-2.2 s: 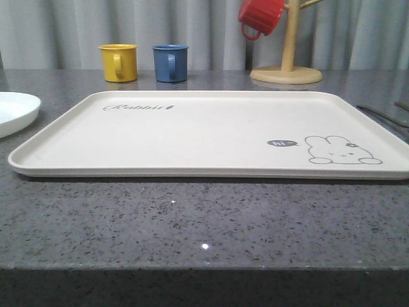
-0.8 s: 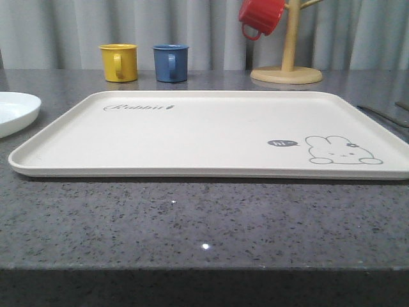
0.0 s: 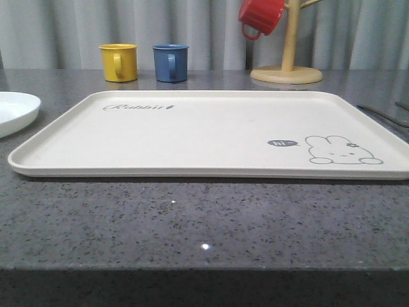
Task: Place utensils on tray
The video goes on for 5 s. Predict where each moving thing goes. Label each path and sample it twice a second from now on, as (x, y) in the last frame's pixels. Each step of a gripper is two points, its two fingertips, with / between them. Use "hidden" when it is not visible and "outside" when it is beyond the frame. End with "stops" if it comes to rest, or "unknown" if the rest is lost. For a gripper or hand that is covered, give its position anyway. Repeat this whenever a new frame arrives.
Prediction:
white round plate: (17, 113) (17, 113) (17, 113) (17, 113) (19, 111) (19, 104) (47, 42) (102, 84) (155, 126) stops
robot's left gripper: outside outside outside outside outside outside outside (94, 79)/(94, 78) (86, 93)/(112, 89) outside outside

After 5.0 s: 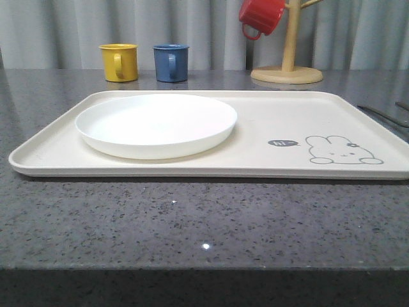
metal fork: (385, 116) (385, 116) (385, 116) (385, 116) (385, 116) (385, 116) (384, 116) (377, 86) (320, 89) (281, 124) (273, 132)
robot's right gripper: outside outside outside outside (392, 99)/outside (391, 123)/outside (401, 122)/outside (408, 96)/outside (314, 81)/(320, 82) (272, 111)/(278, 112) (258, 116)/(281, 122)

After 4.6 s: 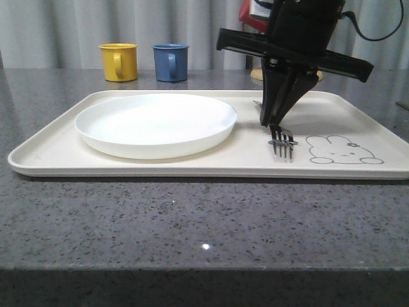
pair of metal chopsticks: (403, 106) (403, 106) (403, 106) (403, 106) (403, 106) (401, 97) (374, 81) (334, 108) (319, 134) stops
robot's right gripper: (270, 116)/(276, 117) (259, 114)/(284, 120) (374, 49)/(406, 47) outside outside outside outside (323, 100)/(335, 103) (307, 121)/(330, 128) (388, 40)/outside outside

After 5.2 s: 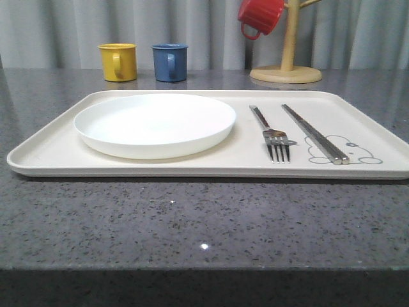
metal spoon: hidden hidden hidden hidden hidden (365, 104) (360, 117) (355, 130) stops
robot's right gripper: outside outside outside outside outside (352, 109)/(358, 111) (338, 120)/(363, 126) (370, 34)/(400, 40) outside outside outside

